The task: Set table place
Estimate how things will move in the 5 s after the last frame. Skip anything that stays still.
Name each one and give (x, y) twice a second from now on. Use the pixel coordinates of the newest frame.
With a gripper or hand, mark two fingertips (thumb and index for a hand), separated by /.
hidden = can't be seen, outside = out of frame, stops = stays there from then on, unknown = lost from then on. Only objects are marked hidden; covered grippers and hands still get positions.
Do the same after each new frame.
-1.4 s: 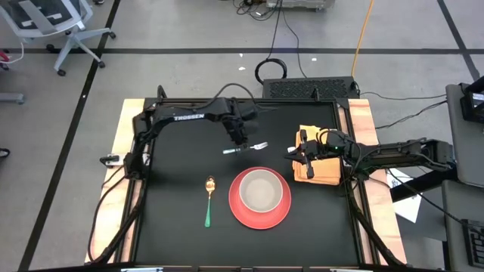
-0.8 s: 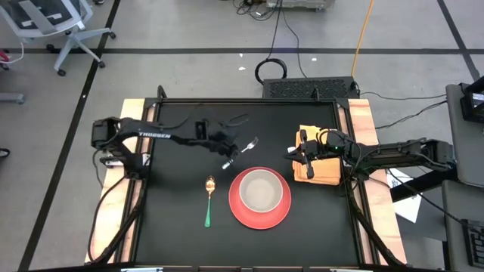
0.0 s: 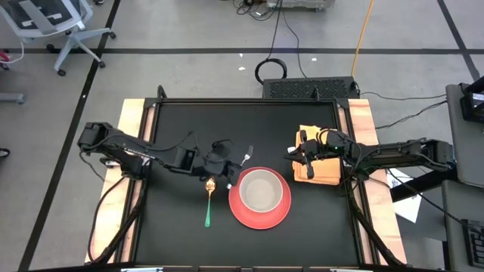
silver fork: (240, 167) (238, 173) (235, 178) (234, 183) (233, 186) (233, 188) (232, 190) (233, 189) (235, 187) (237, 191) (239, 192)
left gripper: (235, 172)/(238, 174) (234, 178)/(237, 179) (232, 184)/(235, 185) (231, 189)/(234, 190) (230, 191)/(233, 192) (230, 193)/(233, 194) (230, 195)/(233, 195) (231, 194)/(234, 194) (232, 192)/(235, 193) (235, 196)/(238, 196) (236, 197)/(239, 197)

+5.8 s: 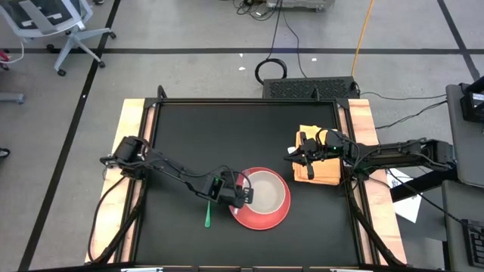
left gripper: (239, 197)/(242, 198) (239, 197)/(243, 198) (237, 197)/(243, 198) (236, 196)/(244, 199) (235, 196)/(245, 199) (233, 196)/(246, 199) (232, 196)/(246, 199) (232, 196)/(246, 199) (227, 194)/(240, 195) (219, 191)/(229, 189) (211, 187)/(219, 182)

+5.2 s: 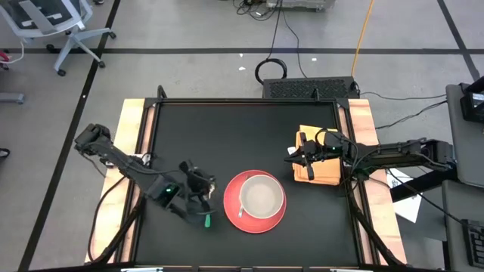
left gripper: (207, 186)/(215, 179) (193, 179)/(201, 172) (194, 180)/(198, 174) (198, 188)/(201, 183) (198, 195)/(202, 190) (199, 201)/(204, 196) (201, 199)/(206, 191) (203, 196)/(208, 186) (204, 194)/(210, 185) (204, 194)/(212, 187) (204, 194)/(213, 190)

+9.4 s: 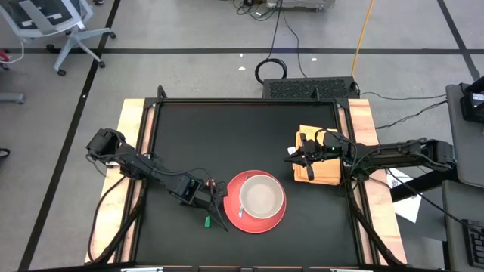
left gripper: (206, 198)/(216, 196) (206, 197)/(217, 195) (207, 190)/(217, 185) (203, 175)/(210, 167) (194, 166)/(199, 161) (192, 161)/(196, 157) (197, 159)/(198, 156) (198, 162)/(199, 157) (202, 162)/(203, 158) (206, 165)/(208, 161) (211, 169)/(213, 164)

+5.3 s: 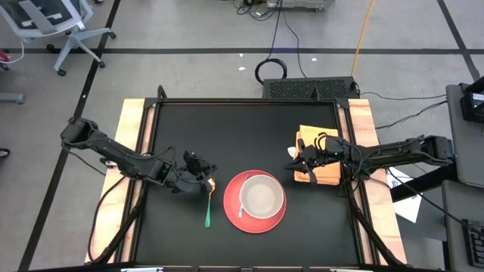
left gripper: (214, 171)/(216, 166) (214, 171)/(216, 166) (214, 171)/(216, 166) (214, 171)/(216, 166) (214, 171)/(216, 166) (215, 171)/(217, 167) (221, 170)/(222, 165) (222, 172)/(222, 168) (222, 170)/(223, 165) (216, 169)/(217, 165) (203, 175)/(206, 170)
hand in pink glove: outside (227, 263)/(237, 228) (236, 268)/(247, 229) outside outside outside outside outside outside outside outside

